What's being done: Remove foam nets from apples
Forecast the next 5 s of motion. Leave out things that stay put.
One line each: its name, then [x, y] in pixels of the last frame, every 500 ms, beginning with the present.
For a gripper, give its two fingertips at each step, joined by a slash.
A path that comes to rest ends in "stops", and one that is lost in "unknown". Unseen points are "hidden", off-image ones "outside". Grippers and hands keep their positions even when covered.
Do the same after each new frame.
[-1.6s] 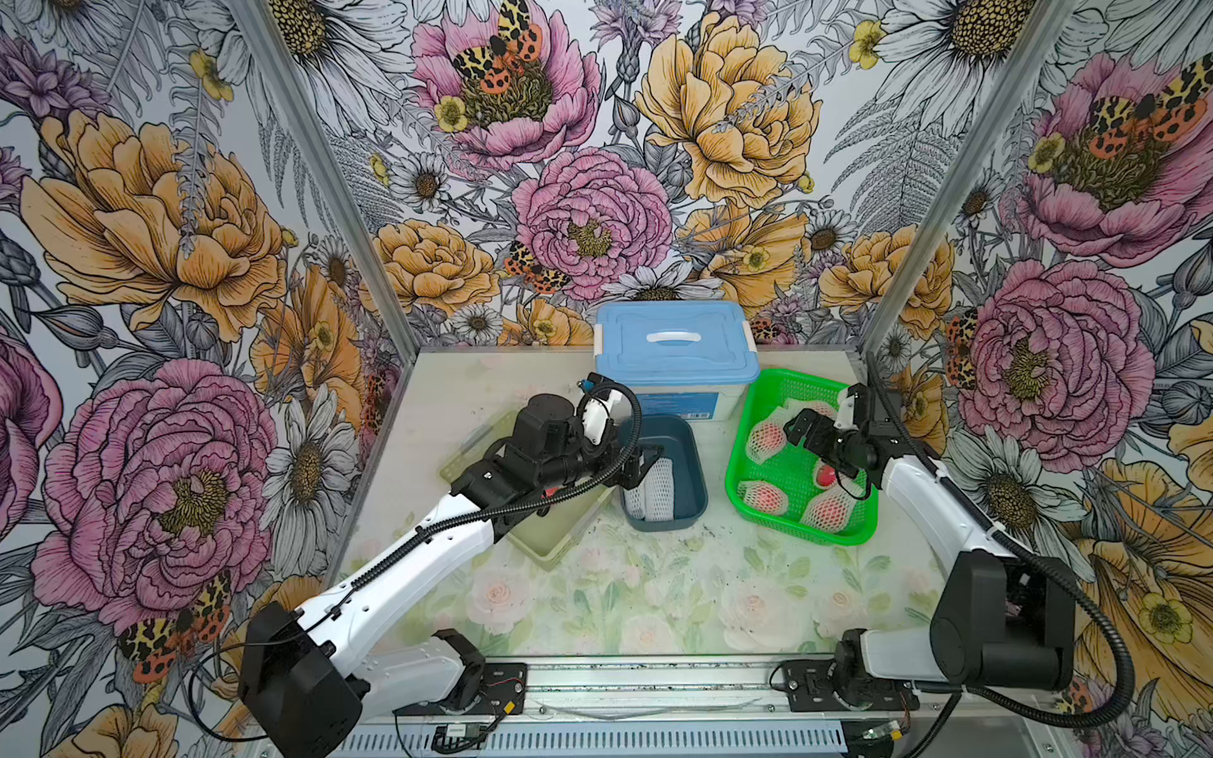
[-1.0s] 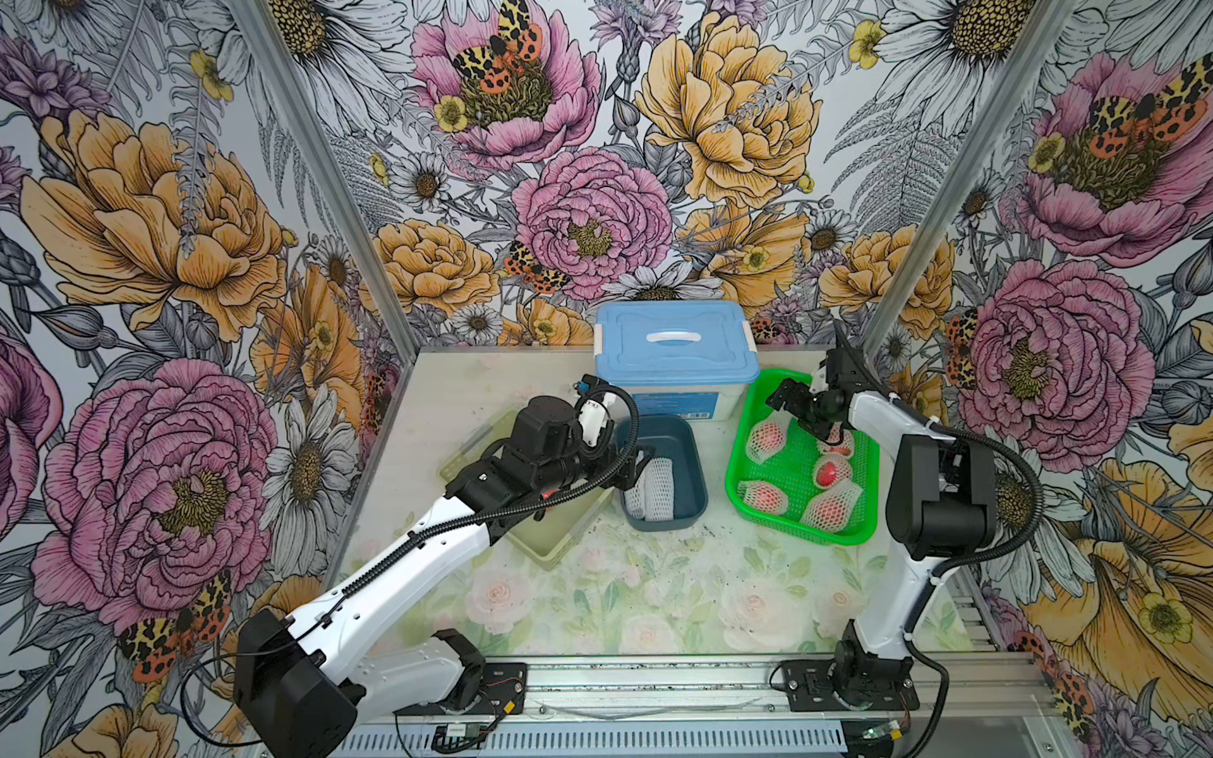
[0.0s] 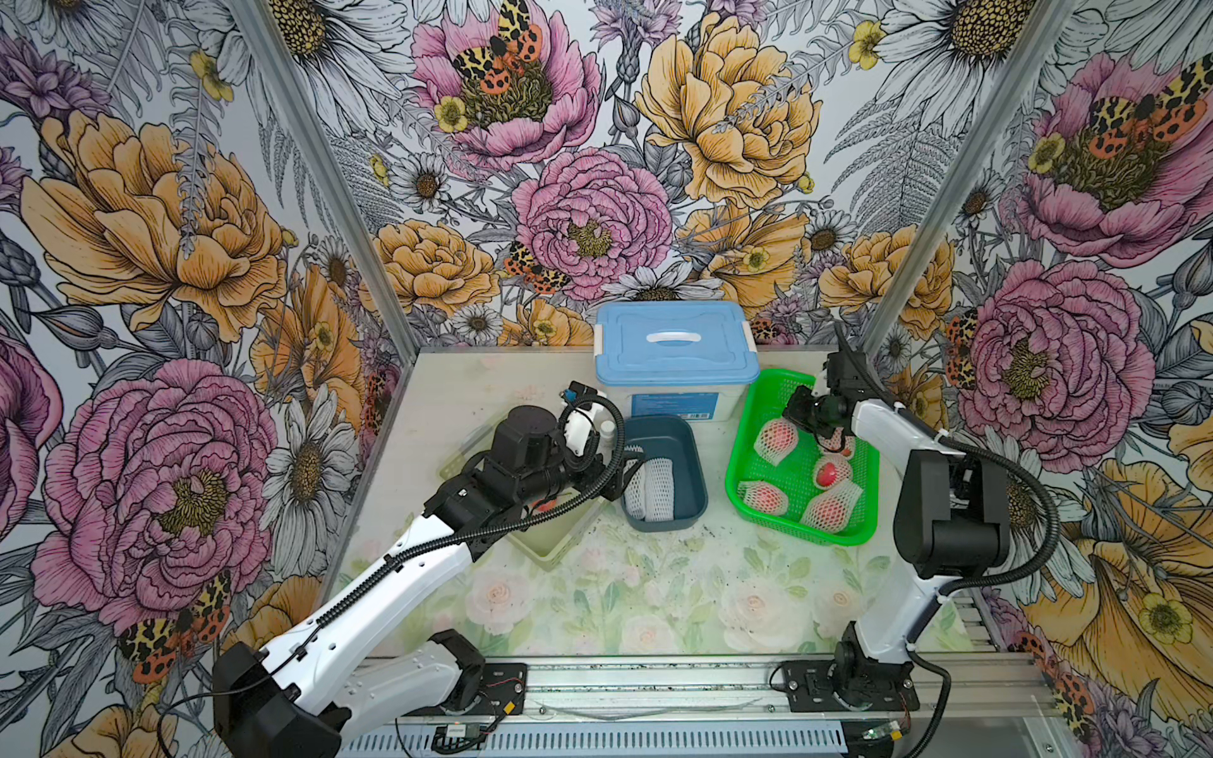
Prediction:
red apple: [779, 438] [758, 428] [732, 439] [699, 481] [672, 456] [644, 431] [616, 410] [613, 402] [634, 432] [657, 470] [679, 507]
white foam net: [777, 440] [757, 425] [731, 435] [697, 481] [668, 454] [639, 426] [610, 404] [606, 398] [624, 431] [649, 470] [677, 507]
robot's left gripper: [600, 436]/[643, 457] [624, 450]/[661, 478] [664, 444]/[694, 480] [671, 444]/[690, 472] [676, 456]/[680, 464] [637, 426]/[638, 427] [585, 396]/[585, 397] [586, 395]/[587, 395] [585, 396]/[609, 421] [624, 439]/[632, 479] [665, 504]/[680, 549]
robot's right gripper: [787, 412]/[789, 413] [786, 378]/[787, 379] [713, 405]/[714, 405] [683, 446]/[683, 445] [676, 450]/[676, 449] [683, 445]/[688, 416] [643, 447]/[665, 419] [634, 424]/[641, 417] [653, 432]/[654, 431] [695, 496]/[695, 495] [709, 501]/[710, 500]

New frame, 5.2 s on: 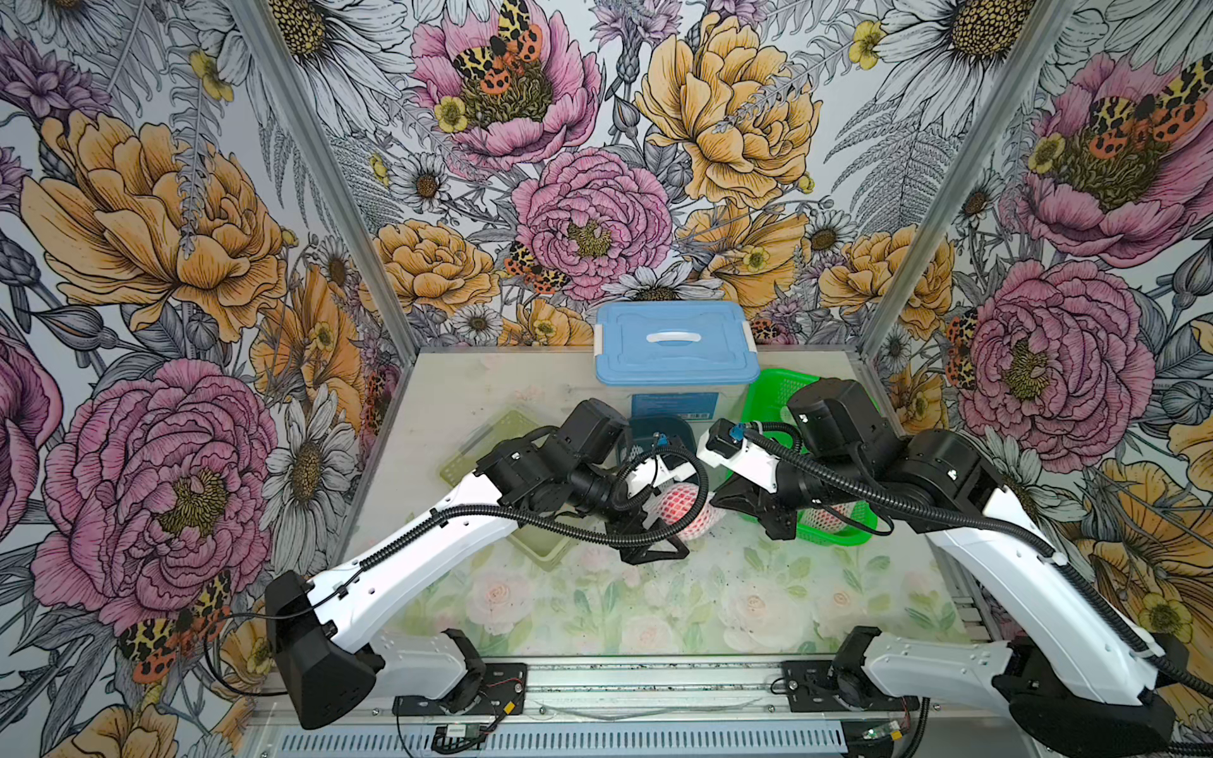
red apple: [682, 508] [687, 491] [691, 473] [692, 467] [693, 463] [693, 461] [690, 462] [686, 464] [682, 474] [691, 454] [694, 445]
white foam net: [680, 508] [684, 491] [687, 473] [689, 467] [689, 463] [690, 461] [690, 462] [686, 464] [682, 472] [687, 454] [690, 446]
robot's left gripper: [671, 512]/[685, 554] [678, 526]/[681, 536] [680, 506]/[681, 507] [690, 493]/[691, 495] [690, 493]/[691, 495] [685, 482]/[695, 509] [677, 458]/[696, 507] [677, 446]/[699, 499] [680, 455]/[700, 507] [685, 467]/[693, 490] [687, 473]/[687, 474]
robot's right gripper: [712, 500]/[712, 499] [721, 499]/[723, 491] [739, 506]/[752, 464] [711, 485]/[717, 464] [713, 483]/[718, 464] [712, 469]/[713, 468] [711, 471]/[711, 470] [705, 474]/[705, 473] [705, 475]/[706, 474] [705, 477]/[705, 473] [719, 475]/[730, 442]

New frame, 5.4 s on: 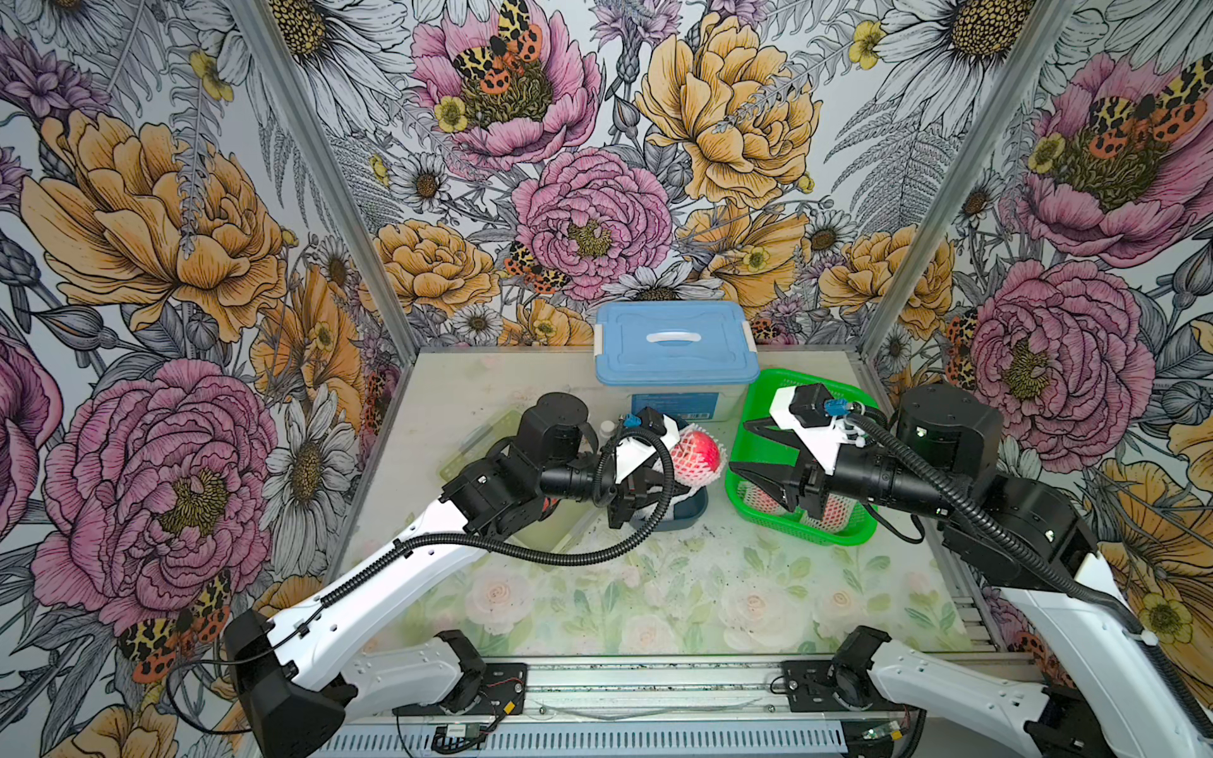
red apple: [696, 457] [694, 463] [692, 465] [688, 466] [700, 465] [734, 463] [744, 466] [735, 464] [695, 460] [586, 456] [559, 477]
white foam net: [692, 459] [689, 466] [686, 469] [682, 471] [683, 471] [695, 470] [689, 465] [672, 447] [572, 389] [487, 391] [486, 395]
robot's left gripper: [688, 486]/[688, 488] [687, 493]/[687, 495] [686, 494]/[686, 496] [683, 497]/[684, 499] [683, 498]/[683, 500] [686, 493]/[686, 495] [680, 487]/[681, 489] [662, 475]/[662, 476] [566, 413]/[568, 413] [500, 419]/[501, 419] [499, 426]/[500, 426]
robot's right gripper: [729, 463]/[744, 426] [707, 472]/[717, 429] [691, 481]/[700, 437] [677, 491]/[686, 445] [680, 487]/[691, 445] [723, 481]/[739, 437] [725, 479]/[740, 436] [725, 477]/[742, 436] [680, 474]/[696, 437] [567, 467]/[584, 444] [538, 483]/[558, 464]

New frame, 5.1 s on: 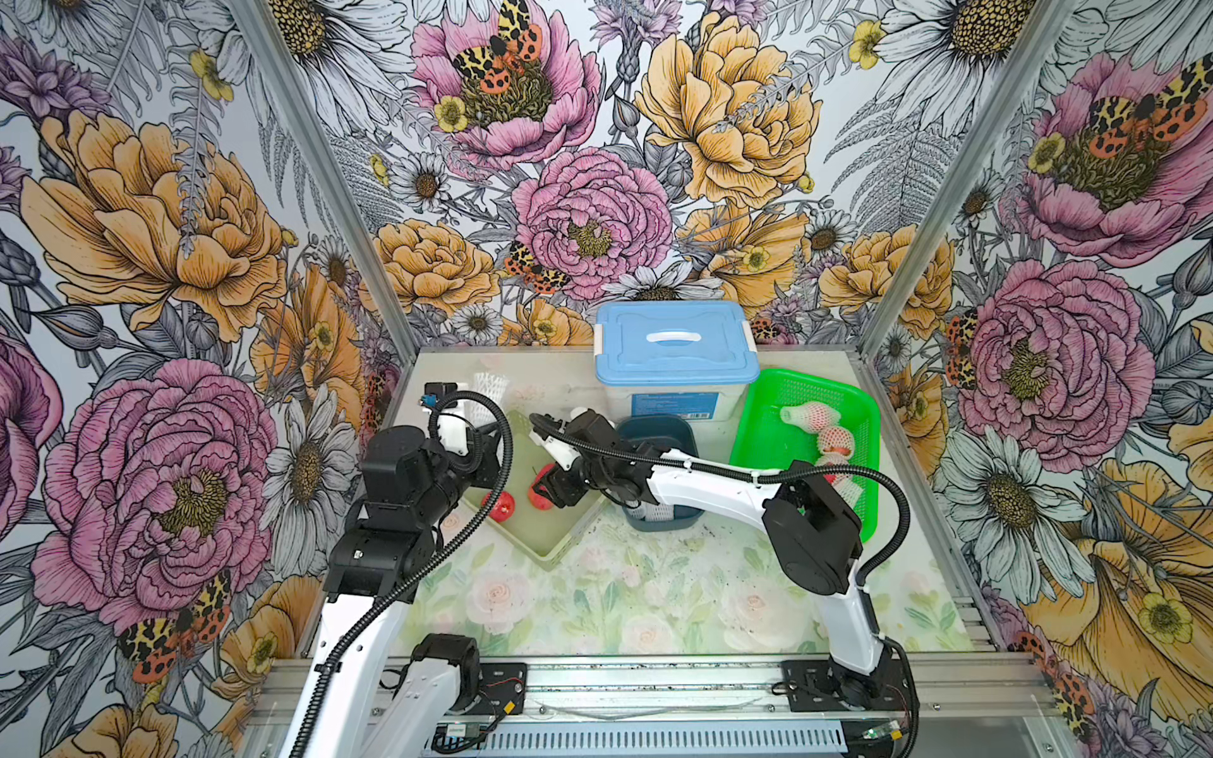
red apple: [553, 481] [570, 514] stops
white foam net: [485, 396] [500, 398] [550, 404] [624, 435] [668, 451] [688, 464] [697, 500] [707, 536] stops
robot's left gripper: [500, 425]/[501, 426] [514, 426]/[515, 426] [557, 432]/[558, 433] [640, 454]/[641, 454] [665, 470]/[683, 469] [670, 469]/[701, 472] [671, 466]/[699, 477] [600, 438]/[636, 444] [560, 422]/[598, 426] stops
robot's right gripper: [537, 485]/[557, 465] [546, 482]/[572, 459] [650, 425]/[690, 407] [747, 415]/[791, 417] [781, 430]/[827, 439] [727, 448]/[762, 448] [707, 434]/[710, 434] [685, 472]/[703, 472] [707, 558]/[730, 558] [716, 545]/[737, 548] [702, 534]/[707, 535]

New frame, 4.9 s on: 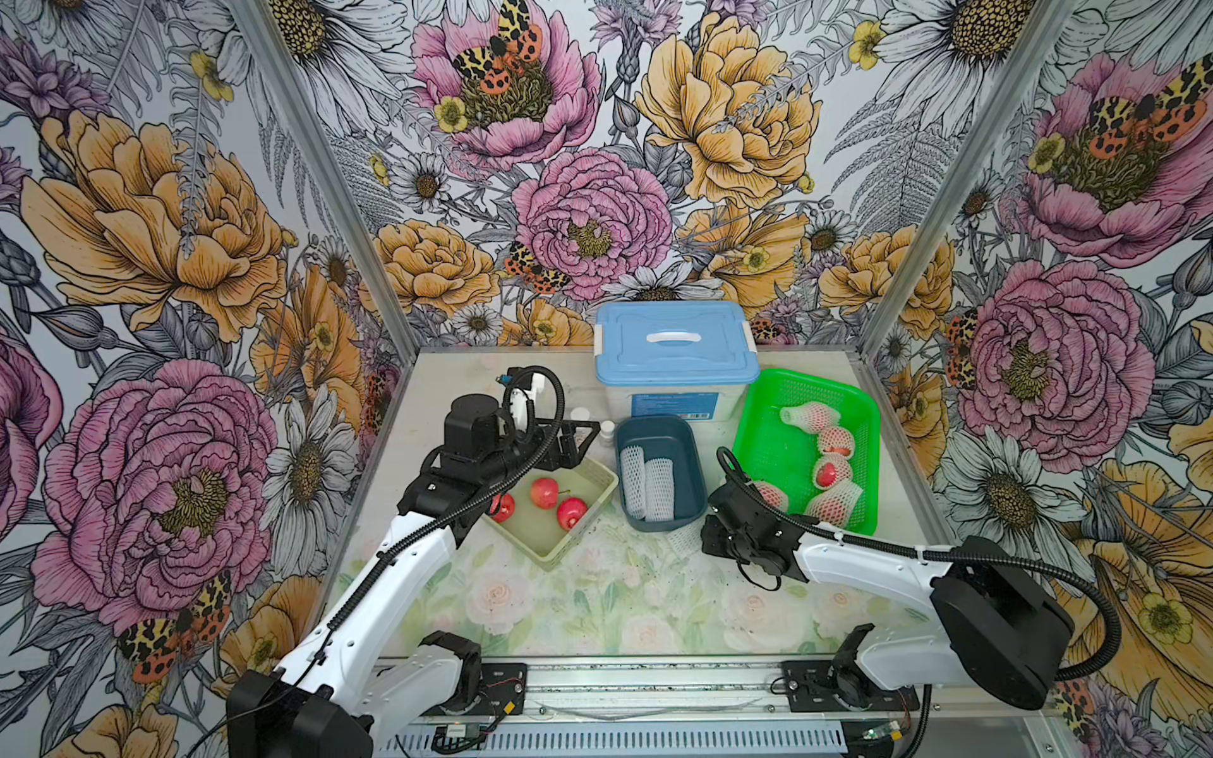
white foam net: [703, 536] [700, 536] [698, 536] [701, 536] [702, 536] [702, 536] [695, 511] [681, 471] stops
robot's right gripper: [702, 534]/[714, 536] [704, 527]/[704, 527] [690, 505]/[691, 505] [689, 526]/[707, 526] [707, 539]/[736, 547] [710, 532]/[717, 534] [712, 516]/[712, 516] [687, 448]/[688, 448] [671, 454]/[704, 451] [773, 421]/[816, 436] [812, 399]/[856, 416]

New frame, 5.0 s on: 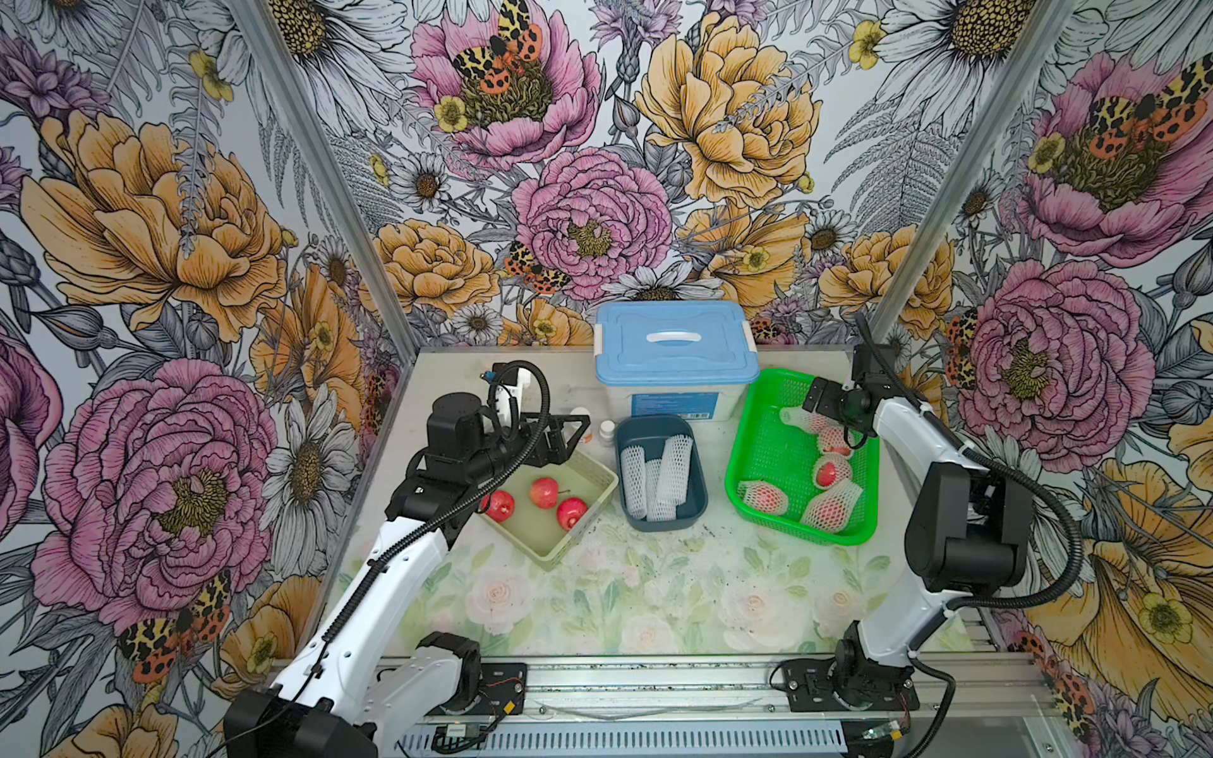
apple in white foam net: [811, 417] [806, 418] [797, 418] [794, 416] [792, 406] [731, 399] [682, 434] [670, 435] stops
robot's left gripper: [551, 417]/[588, 421] [551, 419]/[587, 422] [550, 419]/[586, 421] [549, 420]/[586, 422] [549, 417]/[586, 419] [606, 428]/[638, 448] [647, 434]/[671, 461] [661, 452]/[683, 481] [662, 444]/[683, 476] [665, 447]/[680, 475] [662, 451]/[669, 464]
robot's right gripper: [812, 399]/[856, 416] [803, 407]/[843, 423] [783, 410]/[810, 417] [791, 407]/[809, 411] [803, 398]/[804, 398] [748, 383]/[749, 383] [694, 438]/[695, 437] [685, 445]/[686, 443] [680, 445]/[681, 444] [680, 456]/[695, 422] [713, 435]/[728, 401]

